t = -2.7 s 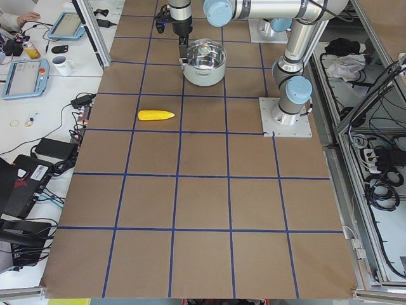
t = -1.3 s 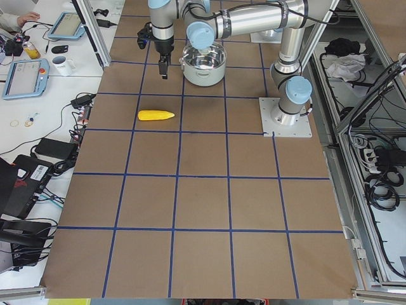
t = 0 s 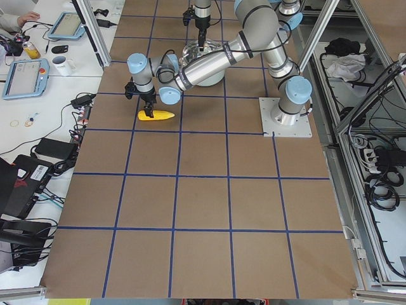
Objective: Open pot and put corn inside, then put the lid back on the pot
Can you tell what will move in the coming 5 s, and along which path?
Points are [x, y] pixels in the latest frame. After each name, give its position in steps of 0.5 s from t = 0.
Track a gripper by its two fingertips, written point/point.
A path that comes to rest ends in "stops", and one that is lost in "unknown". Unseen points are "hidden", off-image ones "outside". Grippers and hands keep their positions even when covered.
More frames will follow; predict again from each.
yellow corn cob: [155, 115] [155, 115] [155, 113] [153, 105] [151, 96] [156, 78] [175, 59] [188, 49] [194, 50] [200, 50] [202, 58]
glass pot lid: [204, 53] [204, 53] [204, 50] [203, 39] [202, 27] [200, 6] hidden hidden hidden hidden hidden
robot's left gripper: [152, 117]/[154, 103] [155, 122]/[157, 109] [157, 121]/[158, 114] [152, 115]/[153, 108] [153, 102]/[154, 97] [157, 81]/[158, 76] [172, 56]/[172, 52] [191, 56]/[191, 52] [200, 54]/[200, 50] [203, 55]/[203, 51] [206, 57]/[205, 47]
robot's right gripper: [202, 51]/[204, 41] [204, 51]/[206, 44] [205, 51]/[206, 45] [203, 44]/[204, 39] [202, 22]/[202, 17] outside outside stops

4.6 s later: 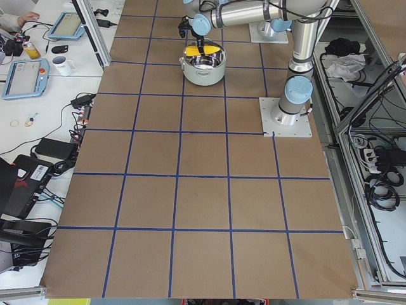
yellow corn cob: [202, 50] [203, 60] [203, 64] stops
glass pot lid: hidden hidden [203, 11] [203, 22] [204, 40] [204, 45] [204, 48] [204, 51] stops
robot's left gripper: [203, 56]/[203, 51] [205, 58]/[205, 47] [191, 61]/[192, 50] [180, 69]/[182, 57] [176, 74]/[178, 61] [179, 72]/[180, 60] [179, 71]/[180, 59] [180, 70]/[179, 58] [180, 69]/[180, 57] stops
robot's right gripper: outside outside outside outside [204, 30]/[205, 25] [206, 46]/[207, 41] [205, 47]/[206, 42] [205, 48]/[206, 43] stops

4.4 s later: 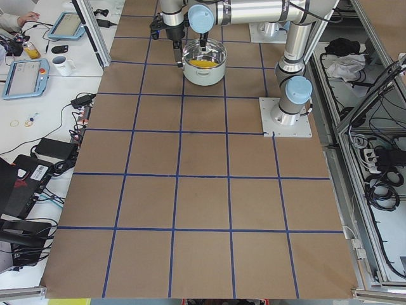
robot's right gripper: [205, 50]/[206, 45] [204, 51]/[206, 45] [204, 51]/[206, 45] [204, 51]/[206, 43] [204, 51]/[206, 45] [204, 50]/[205, 45] [204, 51]/[206, 45] [204, 50]/[205, 45] [204, 51]/[206, 45] [204, 51]/[206, 45] [199, 41]/[202, 31]

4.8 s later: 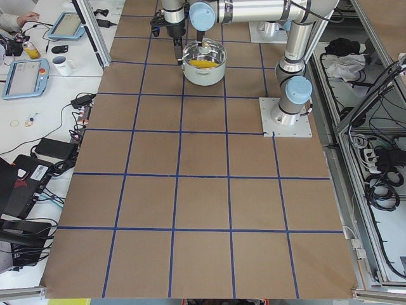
robot's left gripper: [181, 65]/[180, 52] [181, 62]/[180, 49] [182, 58]/[182, 45] [184, 54]/[183, 41] stops
robot's right gripper: [201, 48]/[204, 38] [197, 18]/[200, 9] outside outside stops

